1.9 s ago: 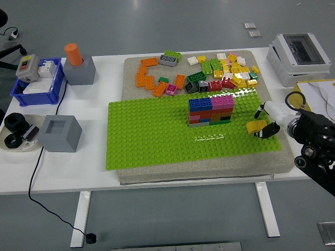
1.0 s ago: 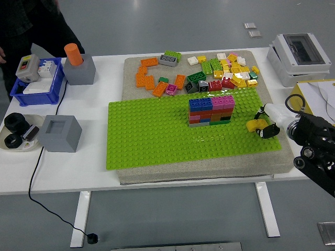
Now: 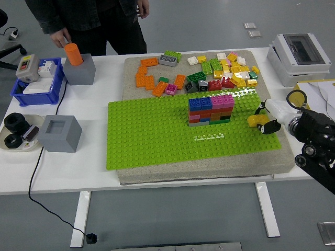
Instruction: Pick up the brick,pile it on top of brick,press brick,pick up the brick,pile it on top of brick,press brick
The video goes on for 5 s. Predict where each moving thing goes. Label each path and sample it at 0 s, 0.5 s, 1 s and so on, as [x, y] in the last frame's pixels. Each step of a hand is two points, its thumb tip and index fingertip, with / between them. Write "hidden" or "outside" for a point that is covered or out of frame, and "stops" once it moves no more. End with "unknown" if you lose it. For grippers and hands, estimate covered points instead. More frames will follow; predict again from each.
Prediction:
yellow curved brick: [258, 121] [263, 104] [233, 89] [218, 92] [208, 95] [204, 97] [201, 99] stops
white and black robot hand: [258, 125]/[255, 115] [263, 109]/[260, 98] [234, 96]/[230, 84] [218, 98]/[214, 87] [208, 101]/[203, 89] [204, 102]/[200, 90] [201, 104]/[198, 91] [199, 105]/[198, 91] stops
human hand on the left: [70, 42]/[65, 47] [81, 26]/[78, 30] [62, 14]/[61, 18] [26, 15]/[24, 18] [5, 16]/[2, 18] outside outside outside outside outside outside
human hand on the right: [140, 14]/[142, 18] [162, 15]/[164, 19] [152, 19]/[158, 21] [94, 30]/[100, 30] [39, 45]/[44, 44] [8, 59]/[14, 60] outside outside outside outside [55, 4]/[61, 9]

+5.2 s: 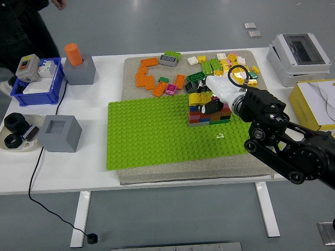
dark grey sloped brick: [203, 86] [203, 86] [203, 86] [216, 57] [249, 21] [230, 2] hidden [231, 17] [253, 97] [254, 130] [254, 130]
white and black robot hand: [197, 106]/[197, 92] [198, 106]/[197, 92] [201, 108]/[199, 90] [202, 106]/[202, 90] [202, 106]/[201, 90] [201, 110]/[200, 90] [197, 112]/[199, 86] [195, 114]/[201, 93] [191, 112]/[199, 97] stops
human hand on the left: outside [48, 34]/[45, 39] [93, 23]/[93, 27] [142, 19]/[141, 23] [149, 24]/[146, 28] [148, 25]/[146, 29] [148, 26]/[146, 30] [147, 26]/[144, 30] [150, 11]/[148, 15] [153, 4]/[151, 7] [135, 6]/[133, 10]
human hand on the right: [55, 4]/[61, 9] [175, 36]/[181, 40] [205, 86]/[197, 90] [222, 55]/[215, 62] [248, 15]/[245, 27] [233, 1]/[226, 8] [232, 1]/[229, 7] [233, 16]/[239, 21] [252, 92]/[258, 102] [260, 114]/[266, 123] [211, 52]/[216, 57]

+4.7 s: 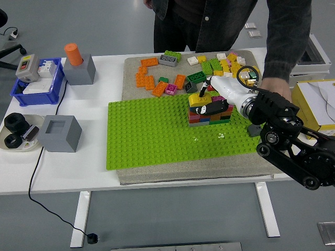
white and black robot hand: [190, 109]/[200, 96] [191, 110]/[200, 97] [192, 110]/[201, 98] [191, 109]/[201, 97] [206, 87]/[216, 76] [264, 89]/[267, 79] [307, 87]/[307, 79] [320, 85]/[321, 77] [322, 87]/[323, 80] [320, 86]/[320, 78] [292, 79]/[296, 68]
human hand on the left: [153, 6]/[151, 9] [123, 7]/[120, 10] [17, 4]/[15, 7] outside outside outside outside outside outside outside outside
human hand on the right: [264, 107]/[272, 116] [175, 15]/[178, 17] [101, 33]/[105, 36] outside outside outside outside outside outside outside outside

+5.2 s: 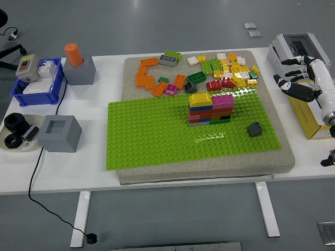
dark grey sloped brick: [191, 87] [191, 87] [191, 87] [191, 87] [191, 87] [191, 87] [191, 87] [187, 78] hidden hidden hidden
white and black robot hand: [274, 76]/[282, 63] [282, 94]/[285, 76] [283, 89]/[286, 77] [277, 87]/[279, 77] [272, 102]/[270, 88] [271, 118]/[264, 105] [263, 131]/[256, 118] [259, 135]/[252, 122] [257, 136]/[250, 123] [256, 135]/[251, 123] [256, 130]/[252, 118]
human hand on the left: outside outside outside outside outside [99, 1]/[102, 7] [184, 71]/[178, 74] [191, 79]/[183, 83] [215, 1]/[210, 4] [214, 0]/[209, 3] [217, 1]/[211, 4]
human hand on the right: outside outside outside outside outside outside outside [242, 6]/[244, 11] [234, 6]/[234, 10] [222, 0]/[227, 3] [224, 0]/[229, 3]

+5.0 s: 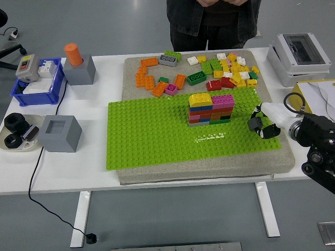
dark grey sloped brick: [255, 124] [259, 91] [230, 88] [223, 92] [219, 95] stops
dark grey sloped brick: hidden hidden hidden hidden [252, 21] hidden [256, 131] stops
white and black robot hand: [256, 130]/[252, 118] [261, 98]/[255, 85] [232, 95]/[226, 82] [225, 99]/[219, 86] [221, 101]/[216, 89] [220, 102]/[214, 89] [219, 102]/[214, 90] [219, 103]/[215, 90] stops
human hand on the left: [217, 1]/[211, 4] [216, 1]/[210, 5] [217, 2]/[210, 7] [219, 3]/[212, 8] [205, 2]/[201, 9] [187, 1]/[183, 9] outside [143, 17]/[140, 22] [106, 12]/[102, 17] outside outside
human hand on the right: [224, 0]/[229, 3] [219, 1]/[224, 3] [222, 1]/[220, 4] [234, 6]/[234, 14] [259, 47]/[260, 60] [264, 110]/[268, 120] [249, 102]/[253, 110] [229, 42]/[232, 46] [189, 14]/[192, 17] [96, 33]/[100, 36] [50, 26]/[56, 28]

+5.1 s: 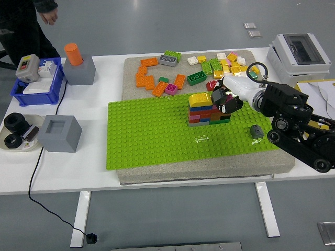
white and black robot hand: [218, 106]/[214, 90] [217, 107]/[213, 90] [217, 110]/[211, 87] [215, 106]/[212, 81] [218, 102]/[219, 71] [218, 107]/[223, 82] [216, 113]/[222, 91] [216, 114]/[222, 92] stops

